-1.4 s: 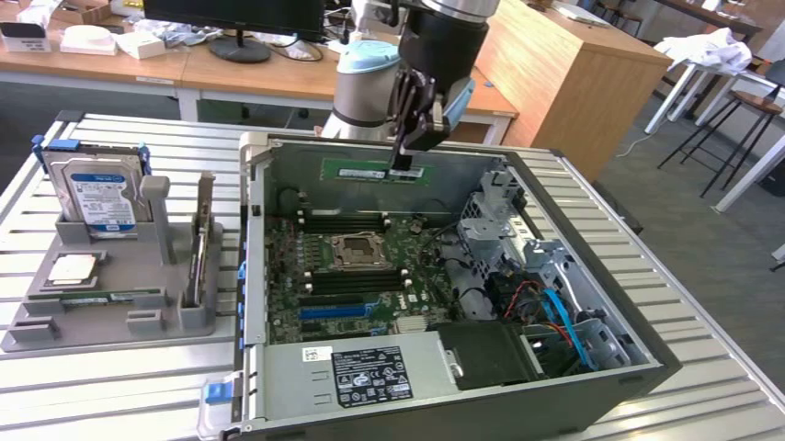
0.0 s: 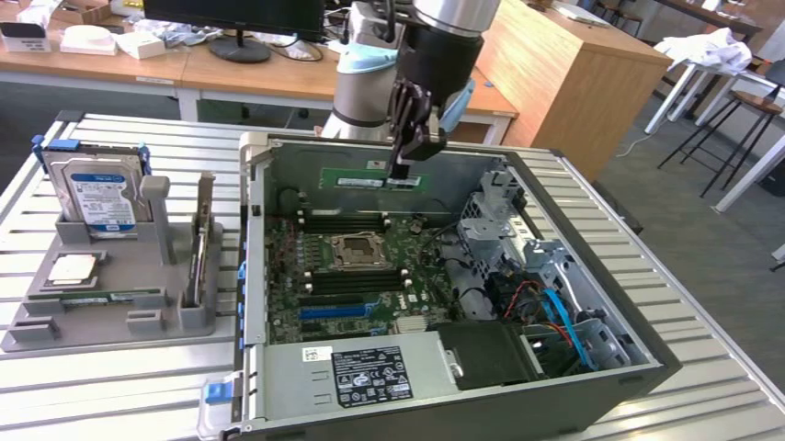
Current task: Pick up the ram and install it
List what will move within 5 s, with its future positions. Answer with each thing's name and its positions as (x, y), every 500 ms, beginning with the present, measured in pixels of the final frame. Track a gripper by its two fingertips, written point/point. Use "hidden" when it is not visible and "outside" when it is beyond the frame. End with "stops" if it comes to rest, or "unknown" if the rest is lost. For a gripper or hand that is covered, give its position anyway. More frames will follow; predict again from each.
green RAM stick: (374, 181) (373, 185) (372, 188) (370, 192) (370, 196) (369, 200) (369, 203) (368, 207) stops
gripper: (395, 175)/(395, 176) (394, 179)/(394, 179) (393, 183)/(393, 183) (391, 187)/(392, 187) (390, 191)/(391, 192) (389, 195)/(390, 195) (388, 198)/(389, 199) (387, 202)/(387, 203) stops

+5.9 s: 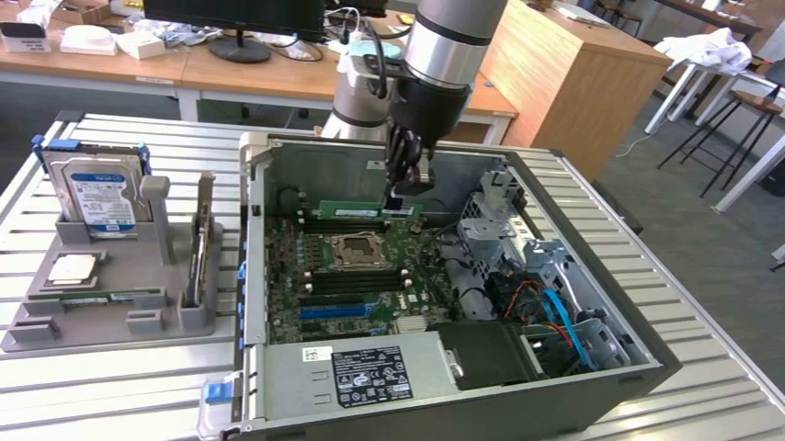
green RAM stick: (370, 211) (372, 212) (373, 213) (373, 214) (373, 216) (373, 217) (373, 218) (373, 220) (373, 223) (371, 226) (370, 229)
gripper: (389, 206)/(389, 206) (391, 206)/(391, 206) (391, 206)/(391, 207) (391, 208)/(392, 209) (392, 210)/(392, 211) (392, 210)/(392, 211) (392, 211)/(392, 211) (392, 213)/(392, 214) (391, 216)/(391, 217) (390, 220)/(390, 221) (389, 223)/(389, 224)

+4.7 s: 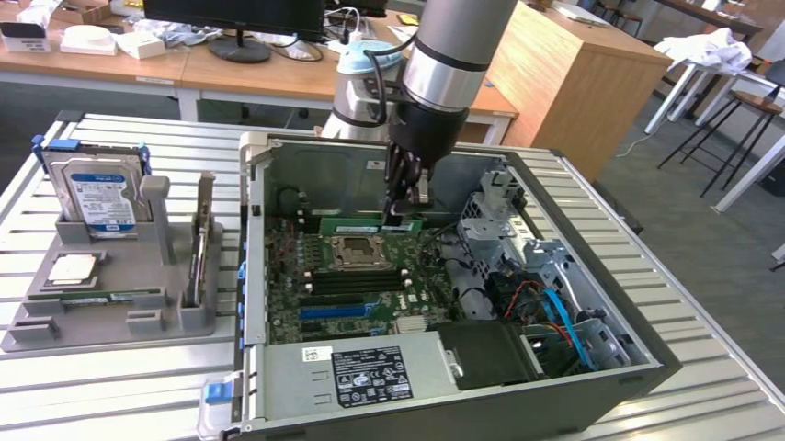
green RAM stick: (370, 228) (370, 230) (370, 233) (368, 236) (368, 240) (367, 243) (367, 247) (367, 249) stops
gripper: (389, 221)/(389, 222) (388, 225)/(389, 225) (387, 228)/(388, 228) (386, 231)/(387, 232) (385, 234)/(386, 235) (384, 238)/(385, 239) (383, 241)/(384, 242) (382, 244)/(383, 245) stops

